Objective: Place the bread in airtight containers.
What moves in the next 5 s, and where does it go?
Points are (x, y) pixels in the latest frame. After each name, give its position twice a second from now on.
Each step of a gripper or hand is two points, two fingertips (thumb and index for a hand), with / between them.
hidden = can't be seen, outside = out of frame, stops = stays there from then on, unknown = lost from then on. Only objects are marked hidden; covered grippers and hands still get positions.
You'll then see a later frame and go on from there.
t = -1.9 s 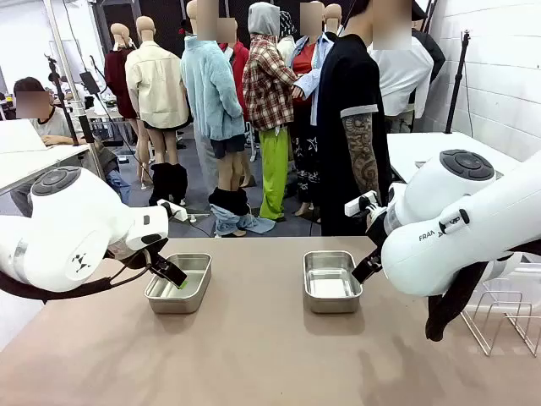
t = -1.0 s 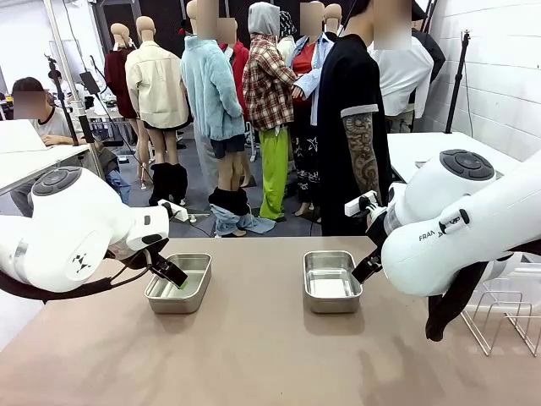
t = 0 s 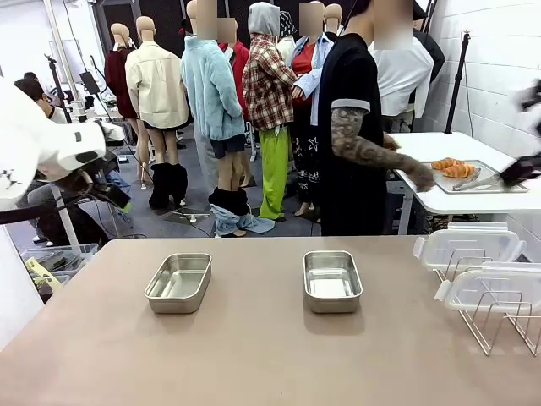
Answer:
flat metal tray: (470, 176) (454, 171) (438, 166) (422, 161) (336, 181) (265, 195) (261, 203) (263, 206) (261, 206) (263, 203) (259, 202)
metal tongs: (476, 180) (457, 174) (438, 167) (419, 161) (295, 180) (238, 192) (233, 199) (233, 201) (231, 200) (236, 196) (231, 196)
croissant: (458, 171) (446, 165) (434, 158) (422, 152) (333, 173) (270, 189) (267, 197) (268, 200) (267, 200) (270, 196) (265, 195)
croissant: (447, 164) (441, 158) (435, 153) (429, 147) (360, 170) (303, 189) (299, 197) (301, 200) (300, 200) (302, 197) (298, 194)
hand on the left: (433, 178)/(428, 189) (424, 173)/(419, 185) (415, 167)/(410, 180) (407, 161)/(402, 176) (281, 178)/(270, 192) (212, 188)/(203, 200) (210, 194)/(199, 206) (210, 197)/(199, 208) (208, 196)/(197, 207) (212, 191)/(200, 202) (209, 192)/(196, 204)
hand on the right: (397, 145)/(400, 152) (412, 139)/(413, 149) (426, 133)/(426, 145) (440, 127)/(440, 141) (387, 147)/(392, 167) (331, 179)/(337, 194) (329, 189)/(332, 203) (330, 192)/(334, 206) (330, 193)/(333, 206) (332, 191)/(335, 203) (327, 188)/(329, 202)
robot's left gripper: (129, 210)/(98, 197) (103, 216)/(70, 206) (106, 216)/(73, 205) (106, 216)/(73, 205) (106, 216)/(73, 205) (106, 216)/(73, 205) (106, 216)/(73, 205) (106, 216)/(73, 205) (106, 216)/(73, 205) (137, 216)/(104, 205) (137, 233)/(101, 226)
robot's right gripper: outside/(503, 189) outside outside outside outside outside outside outside outside outside/(504, 167) (446, 196)/(403, 194)

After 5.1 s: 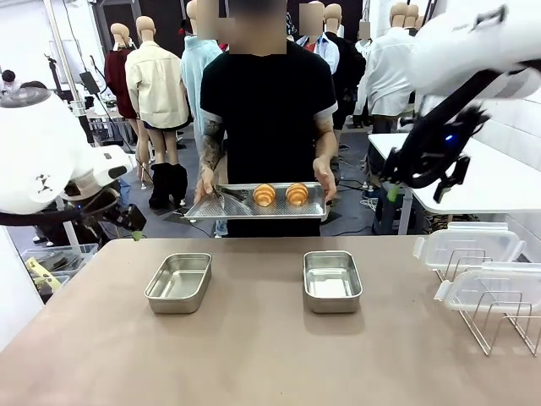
robot's left gripper: (139, 239)/(103, 234) (140, 235)/(104, 230) (163, 261)/(130, 255) (165, 269)/(133, 266) (167, 278)/(135, 276) (166, 280)/(135, 278) (164, 285)/(147, 284) (160, 282)/(157, 282) (160, 281)/(158, 281) (160, 281)/(158, 281) (168, 271)/(165, 271)
robot's right gripper: (434, 205)/(391, 201) (426, 210)/(384, 206) (396, 237)/(358, 238) (377, 268)/(342, 269) (368, 271)/(335, 272) (367, 275)/(340, 276) (358, 279)/(349, 279) (354, 278)/(353, 278) stops

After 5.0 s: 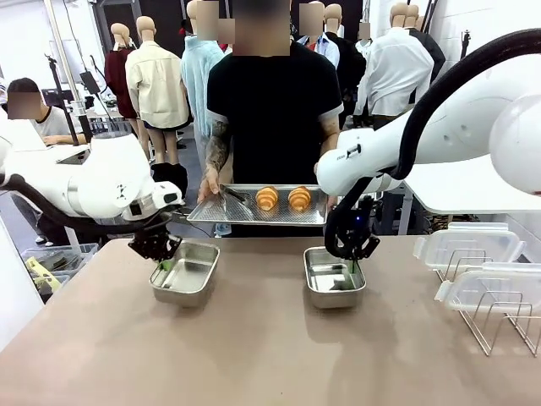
steel container: (184, 274) (188, 247) stops
steel container: (334, 277) (332, 244) stops
metal tongs: (232, 198) (232, 198) (231, 197) (230, 197) (228, 196) (231, 190) (245, 175) (251, 184) (247, 176) (262, 178) (298, 205)
croissant: (266, 199) (265, 199) (265, 198) (264, 199) (264, 199) (262, 200) (260, 203) (259, 203) (254, 190) (276, 195) (319, 235)
hand on the left: (215, 192)/(199, 204) (214, 192)/(198, 204) (213, 191)/(197, 203) (224, 186)/(206, 192) (227, 188)/(213, 198) (233, 184)/(217, 192) (248, 168)/(232, 175) (252, 174)/(237, 180) (247, 165)/(232, 172) (259, 165)/(243, 174) (290, 185)/(274, 197)
hand on the right: (325, 192)/(330, 206) (326, 191)/(329, 204) (327, 190)/(329, 203) (323, 200)/(328, 205) (322, 203)/(328, 206) (322, 202)/(327, 206) (319, 204)/(325, 208) (317, 202)/(324, 208) (319, 201)/(326, 206) (327, 198)/(333, 202) (330, 195)/(336, 200)
robot's left gripper: (168, 271)/(165, 271) (171, 244)/(169, 244) stops
robot's right gripper: (352, 274)/(350, 274) (352, 241)/(351, 241) stops

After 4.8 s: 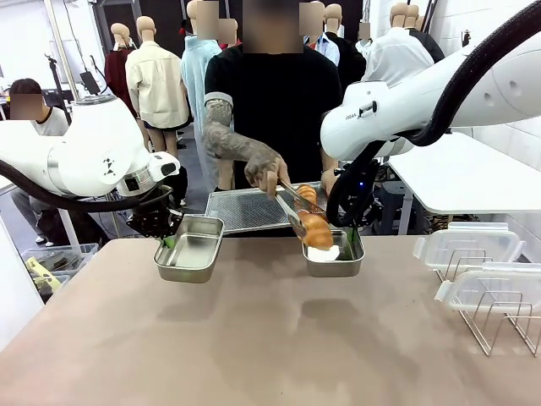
steel container: (332, 244) (332, 244) (332, 244) (332, 244) (332, 244) (332, 244) (333, 247) (333, 256) (331, 268) (329, 274) (329, 276)
flat metal tray: (269, 208) (271, 210) (274, 209) (265, 206) (255, 203) (253, 204) (255, 203) (257, 200) (254, 200) (251, 200) (249, 200)
metal tongs: (296, 204) (301, 207) (252, 173) (240, 179) (229, 186) (229, 189) (234, 191) (238, 193) (236, 193) (233, 193) (231, 193)
croissant: (315, 230) (325, 243) (320, 243) (320, 243) (320, 243) (320, 243) (320, 245) (320, 254) (320, 266) (319, 273) (319, 276)
croissant: (305, 197) (307, 197) (312, 196) (302, 195) (293, 194) (290, 195) (292, 194) (295, 193) (292, 193) (288, 194) (287, 194)
hand on the left: (287, 184)/(271, 195) (295, 186)/(278, 200) (249, 160)/(229, 173) (239, 168)/(221, 179) (229, 177)/(213, 186) (229, 180)/(212, 189) (233, 182)/(216, 192) (237, 184)/(221, 194) (235, 185)/(218, 195) (232, 185)/(215, 194) (231, 184)/(214, 194)
hand on the right: (330, 195)/(336, 200) (331, 195)/(337, 200) (334, 194)/(340, 199) (326, 194)/(332, 199) (318, 194)/(324, 200) (316, 196)/(322, 201) (319, 196)/(324, 202) (321, 195)/(327, 201) (318, 196)/(324, 202) (314, 196)/(320, 202) (312, 196)/(319, 202)
robot's right gripper: (351, 241)/(350, 241) (351, 241)/(350, 241) (351, 241)/(350, 241) (351, 241)/(350, 241) (351, 241)/(350, 241) (351, 241)/(350, 241) (351, 241)/(350, 241) (352, 252)/(350, 252) (349, 267)/(348, 267) (347, 271)/(343, 270) (354, 264)/(333, 264)

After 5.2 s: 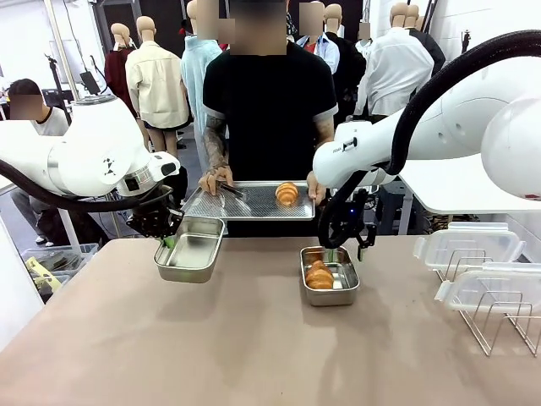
flat metal tray: (249, 200) (249, 202) (250, 203) (250, 203) (249, 202) (245, 204) (242, 205) (249, 198) (255, 195) (259, 195) (263, 197)
metal tongs: (231, 193) (231, 194) (232, 195) (232, 194) (234, 188) (252, 175) (263, 177) (234, 168) (204, 185) (199, 201) (197, 190)
croissant: (287, 194) (287, 195) (288, 195) (288, 195) (287, 195) (282, 196) (272, 194) (240, 182) (203, 206) (198, 243) (197, 252)
hand on the left: (231, 184)/(214, 195) (231, 185)/(214, 196) (232, 186)/(215, 196) (232, 186)/(215, 196) (235, 181)/(218, 189) (250, 166)/(235, 173) (261, 164)/(246, 173) (237, 155)/(221, 162) (214, 171)/(192, 175) (210, 188)/(187, 191) (210, 180)/(186, 184)
hand on the right: (312, 196)/(319, 202) (313, 198)/(319, 204) (314, 199)/(320, 205) (314, 199)/(320, 205) (313, 198)/(319, 204) (308, 197)/(315, 204) (305, 198)/(312, 204) (314, 196)/(320, 202) (321, 192)/(326, 200) (323, 192)/(329, 200) (326, 193)/(332, 200)
robot's right gripper: (358, 262)/(330, 262) (372, 246)/(337, 249) (402, 231)/(363, 239) (407, 229)/(368, 238) stops

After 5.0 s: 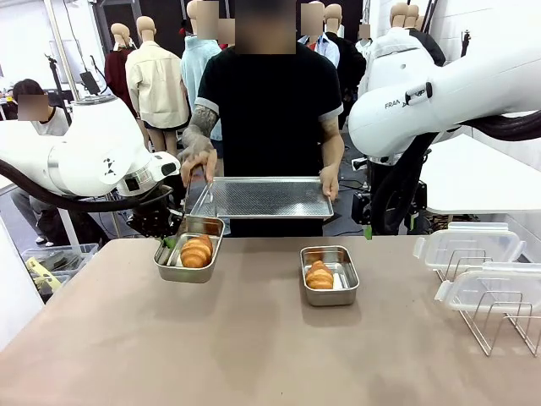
steel container: (189, 249) (189, 249) (189, 249) (183, 256) (173, 266) (170, 271) (167, 275) (169, 278) stops
flat metal tray: (263, 197) (259, 198) (252, 198) (247, 200) (245, 200) (254, 198) stops
metal tongs: (197, 190) (217, 183) (221, 187) (219, 190) (218, 190) (227, 189) stops
croissant: (197, 252) (198, 252) (199, 252) (193, 260) (183, 267) (180, 272) (178, 276) stops
hand on the left: (210, 180)/(186, 184) (218, 175)/(203, 184) (220, 179)/(205, 190) (217, 183)/(202, 192) (216, 182)/(200, 191) (223, 182)/(208, 192) (227, 181)/(211, 190) (227, 178)/(207, 188) stops
hand on the right: (326, 193)/(332, 200) (323, 193)/(329, 200) (315, 192)/(321, 199) (311, 195)/(317, 201) (309, 195)/(315, 201) (318, 192)/(325, 198) stops
robot's left gripper: (172, 247)/(170, 247) (172, 247)/(170, 247) (172, 247)/(170, 247) (164, 257)/(162, 257) (157, 264)/(155, 264) (154, 271)/(152, 271) (153, 275)/(151, 276) (160, 269)/(143, 272) (134, 235)/(103, 238) (78, 207)/(41, 210) (77, 212)/(40, 215)

